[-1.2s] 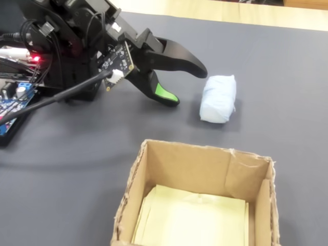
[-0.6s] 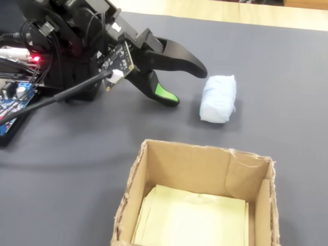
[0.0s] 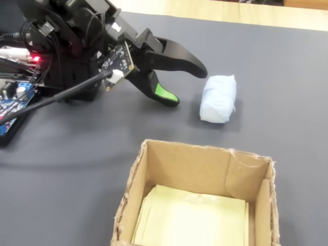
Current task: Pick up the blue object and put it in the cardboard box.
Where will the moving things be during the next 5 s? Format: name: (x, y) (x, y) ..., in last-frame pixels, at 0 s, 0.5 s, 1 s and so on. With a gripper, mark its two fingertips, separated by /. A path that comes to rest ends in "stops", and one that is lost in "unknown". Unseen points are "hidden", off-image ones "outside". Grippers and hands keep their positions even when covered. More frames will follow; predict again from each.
light blue roll: (218, 99) (218, 99) (218, 99) (218, 100) (219, 99) (251, 96) (236, 118) (216, 170) (216, 216) stops
black robot gripper: (178, 103)/(205, 76) (171, 92)/(208, 74) (183, 90)/(224, 79) (194, 102)/(235, 96) (204, 106)/(240, 101) (235, 104)/(274, 88) (218, 127)/(254, 119) (214, 136)/(242, 123) (231, 107)/(256, 73) (210, 87)/(236, 52) (181, 101)/(208, 75)

